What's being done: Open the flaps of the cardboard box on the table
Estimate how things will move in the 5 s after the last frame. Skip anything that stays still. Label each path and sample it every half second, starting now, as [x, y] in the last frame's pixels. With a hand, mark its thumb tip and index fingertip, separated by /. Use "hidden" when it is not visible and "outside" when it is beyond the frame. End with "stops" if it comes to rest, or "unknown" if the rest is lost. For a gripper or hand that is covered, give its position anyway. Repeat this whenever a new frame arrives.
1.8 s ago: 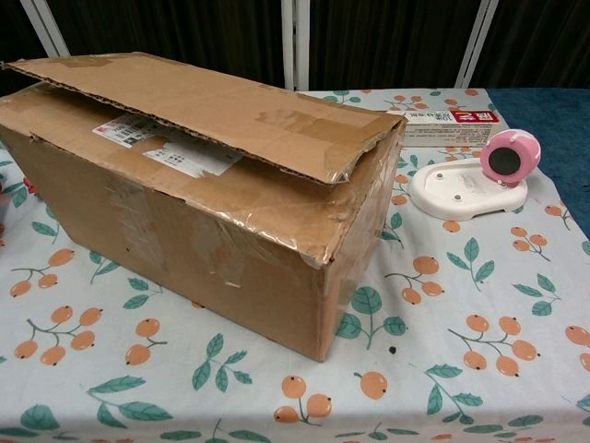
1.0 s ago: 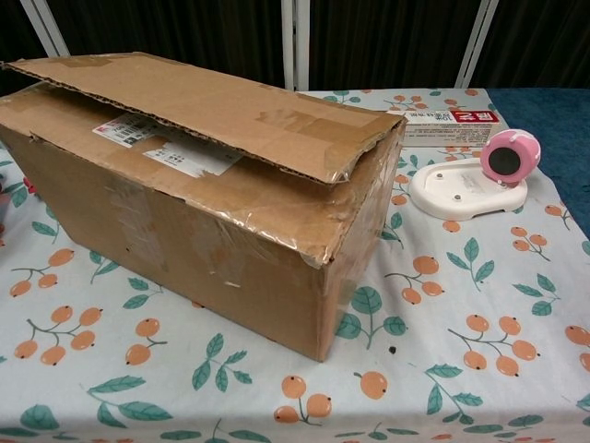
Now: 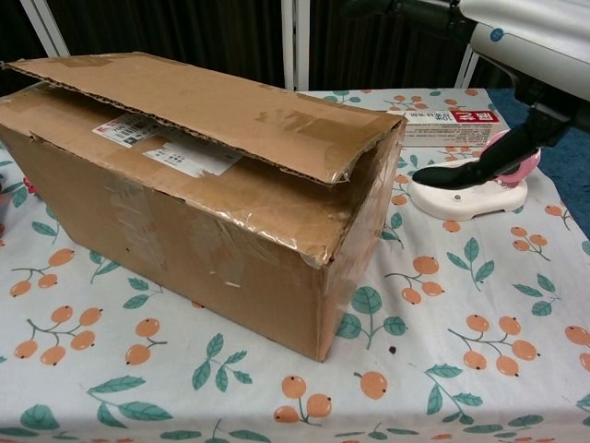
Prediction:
brown cardboard box: [205, 189] [205, 187] [205, 185] [208, 172] [206, 183] [205, 189] [205, 189] [205, 189] [201, 190] [196, 175] [195, 185]
left robot hand: outside outside outside outside outside outside [190, 53]/[227, 63] [204, 78]/[229, 85] [205, 59]/[216, 76] outside outside
right robot hand: [414, 176]/[343, 10] [350, 167]/[283, 5] [298, 129]/[244, 0] outside outside outside outside outside outside outside outside

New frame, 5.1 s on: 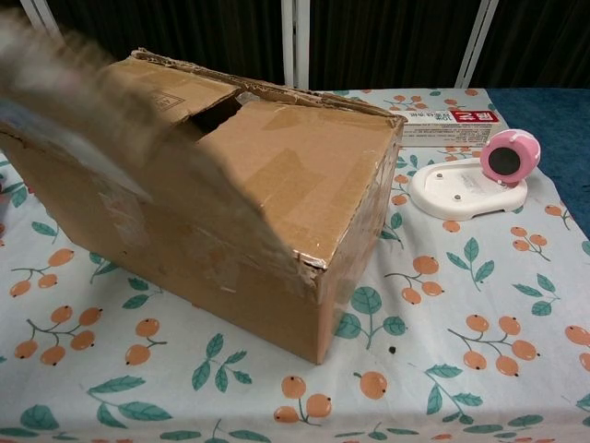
brown cardboard box: [195, 188] [196, 201] [196, 209] [196, 209] [196, 209] [190, 206] [180, 195] [176, 191] [178, 197] stops
left robot hand: outside outside [82, 65]/[101, 0] [157, 118]/[184, 19] [211, 133]/[248, 31] [197, 131]/[250, 32] [163, 59]/[207, 9] outside outside outside outside

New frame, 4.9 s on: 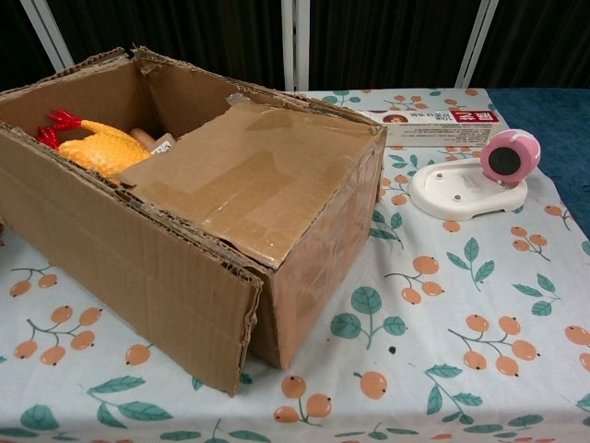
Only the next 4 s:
brown cardboard box: [179, 199] [179, 199] [179, 199] [187, 202] [194, 198] [199, 195] [205, 199] [212, 210] [214, 215]
right robot hand: outside [215, 55]/[180, 44] [195, 106]/[167, 113] [205, 96]/[194, 115] [239, 40]/[237, 59] outside outside outside outside

